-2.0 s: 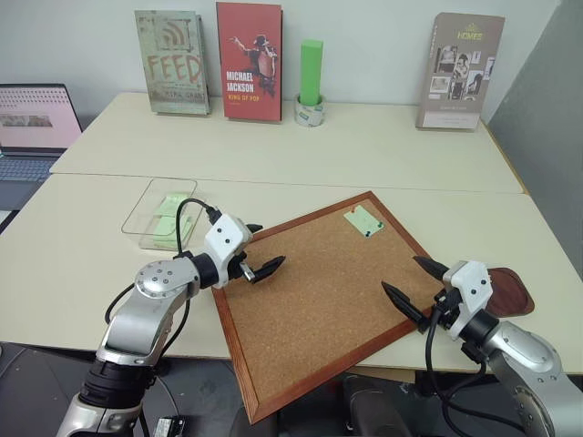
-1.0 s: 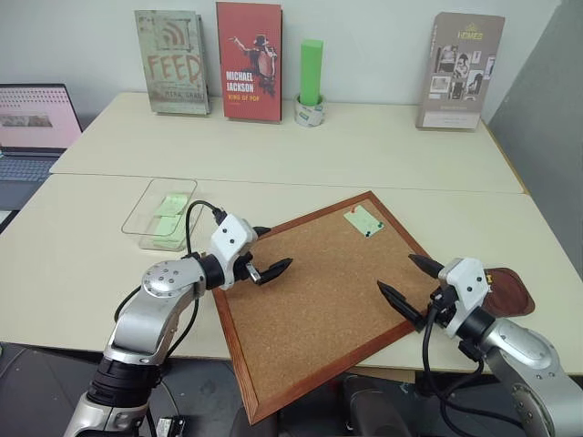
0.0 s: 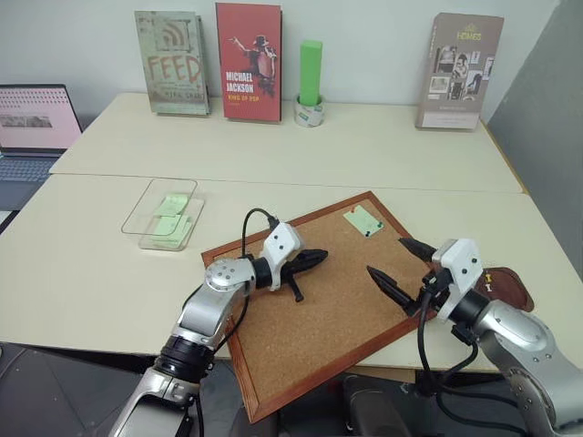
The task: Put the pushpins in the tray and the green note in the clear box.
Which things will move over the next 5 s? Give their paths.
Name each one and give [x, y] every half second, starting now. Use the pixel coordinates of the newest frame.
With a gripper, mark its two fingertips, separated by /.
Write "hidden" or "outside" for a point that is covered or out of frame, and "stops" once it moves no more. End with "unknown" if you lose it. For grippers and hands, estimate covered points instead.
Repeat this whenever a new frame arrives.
red pushpin: [353, 210] [353, 210] [353, 210] hidden hidden hidden hidden hidden [502, 287] [502, 289] hidden
right gripper: [398, 239]/[366, 266] [383, 198]/[354, 217] [364, 198]/[344, 213] [356, 205]/[349, 210] [353, 206]/[348, 208] [355, 179]/[351, 182] [449, 220]/[445, 222] [501, 275]/[497, 278] [510, 281]/[497, 291] [493, 264]/[468, 280] [439, 233]/[414, 243]

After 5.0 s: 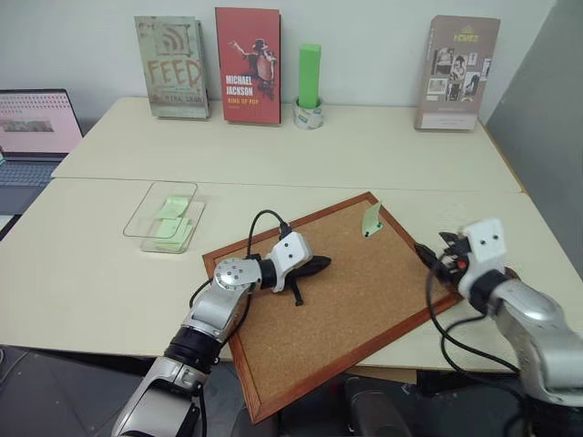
green pushpin: [380, 225] [380, 225] [380, 225] [380, 225] hidden hidden hidden hidden hidden hidden [507, 293]
right gripper: [439, 233]/[414, 243] [404, 219]/[385, 226] [390, 221]/[381, 225] [384, 218]/[379, 221] [407, 213]/[402, 216] [490, 259]/[484, 264] [479, 254]/[465, 264] [467, 248]/[446, 263] [424, 236]/[400, 252] [399, 229]/[377, 244] [377, 228]/[364, 238]

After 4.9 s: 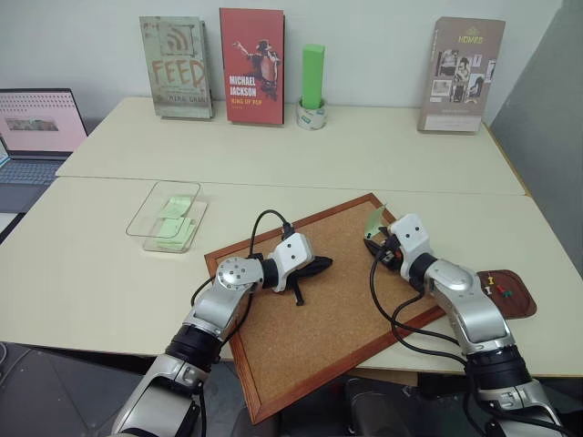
right gripper: [379, 228]/[363, 239] [370, 231]/[364, 235] [367, 221]/[364, 224] [373, 222]/[365, 228] [371, 229]/[365, 234] [367, 226]/[364, 229] [369, 207]/[366, 209] [419, 224]/[415, 227] [494, 278]/[490, 281] [515, 299]/[511, 302] [524, 292]/[508, 302]

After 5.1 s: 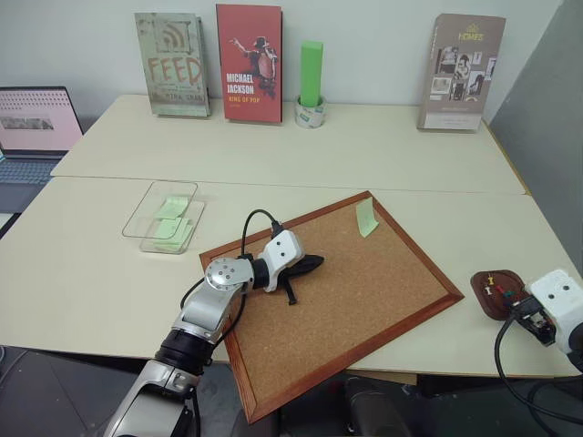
green paper note: [367, 218] [367, 218] [368, 218] [370, 218] [370, 218] [370, 218] [370, 218] [366, 209] [288, 181] [185, 156] [138, 180]
left gripper: [323, 257]/[323, 260] [322, 255]/[322, 259] [316, 241]/[320, 251] [332, 209]/[348, 232] [346, 200]/[365, 219] [358, 197]/[371, 208] [367, 206]/[369, 208] [363, 196]/[364, 198] [283, 170]/[285, 173] [176, 144]/[179, 146] [130, 168]/[133, 170]
right gripper: [526, 290]/[507, 301] [522, 274]/[493, 288] [468, 248]/[442, 266] [424, 238]/[401, 258] [419, 240]/[396, 260] [418, 238]/[394, 258] [418, 238]/[394, 258] [417, 229]/[393, 248] [371, 213]/[352, 238] [323, 209]/[313, 240] [309, 213]/[301, 244]

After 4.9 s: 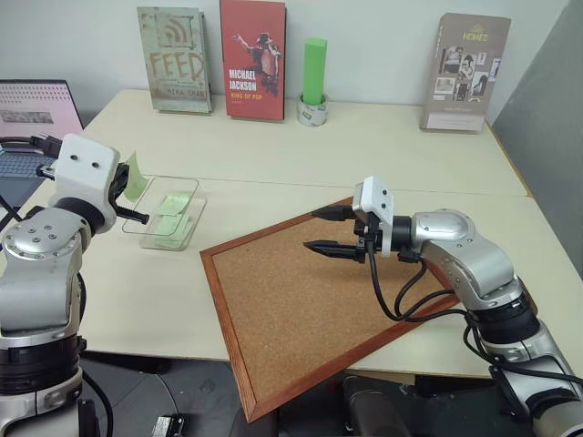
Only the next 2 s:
green paper note: [134, 178] [157, 192] [165, 211] [170, 213] hidden
left gripper: [126, 165]/[128, 167] [149, 180]/[152, 182] [130, 189]/[159, 195] [144, 181]/[180, 183] [199, 172]/[232, 175]
right gripper: [311, 213]/[302, 244] [303, 214]/[297, 246] [303, 214]/[297, 246] [305, 210]/[298, 242] [357, 205]/[342, 231]

